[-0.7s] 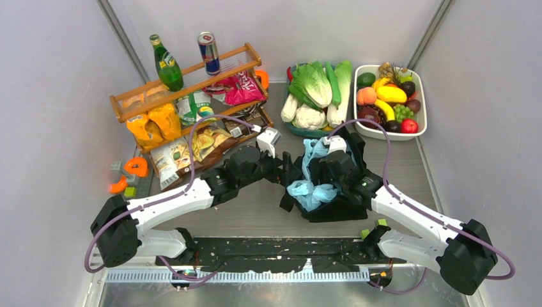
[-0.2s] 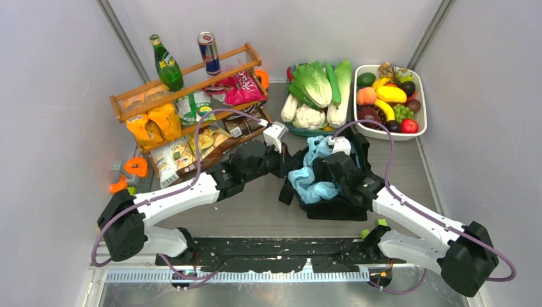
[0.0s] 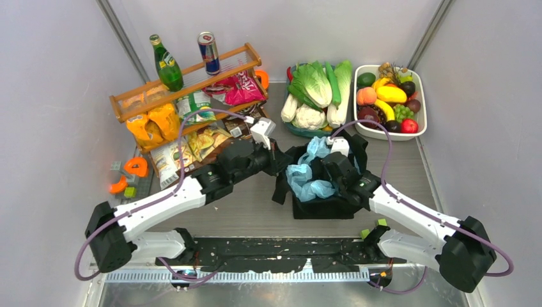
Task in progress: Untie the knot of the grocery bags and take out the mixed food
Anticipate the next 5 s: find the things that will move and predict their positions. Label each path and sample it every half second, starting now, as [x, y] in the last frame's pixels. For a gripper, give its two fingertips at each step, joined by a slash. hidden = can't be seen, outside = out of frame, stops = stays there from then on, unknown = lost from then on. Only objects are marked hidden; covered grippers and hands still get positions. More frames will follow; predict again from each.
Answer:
light blue plastic bag: [314, 171] [315, 163] [320, 156] [317, 160] [315, 162] [314, 161] [313, 160] [313, 160] [312, 161] [307, 168] [305, 166]
black fabric tote bag: [324, 178] [324, 176] [322, 175] [322, 173] [322, 172] [321, 173] [315, 176] stops
robot's left gripper: [290, 156]/[291, 156] [289, 149]/[289, 149] [290, 145]/[290, 145] [289, 147]/[290, 147] [276, 141]/[292, 155] [291, 162]/[294, 163] [280, 156]/[281, 156] [280, 156]/[281, 157] [280, 156]/[281, 157] [281, 155]/[281, 156] [267, 145]/[288, 158]
robot's right gripper: [315, 176]/[340, 174] [311, 175]/[335, 171] [313, 168]/[338, 162] [317, 179]/[342, 175] [314, 173]/[339, 170] [313, 173]/[338, 170] [315, 165]/[337, 156] [311, 145]/[336, 137] [317, 148]/[318, 148] [309, 184]/[310, 183] [306, 175]/[325, 167]

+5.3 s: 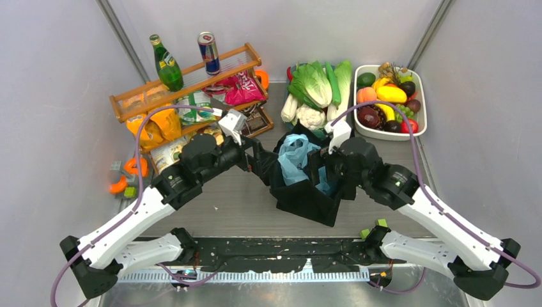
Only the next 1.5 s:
robot's left gripper: [256, 141]/[277, 153] [210, 131]/[235, 135] [141, 147]/[173, 140] [125, 159]/[158, 149]
robot's right gripper: [305, 169]/[329, 158] [322, 129]/[348, 122] [379, 107]/[410, 113] [396, 118]/[428, 128]

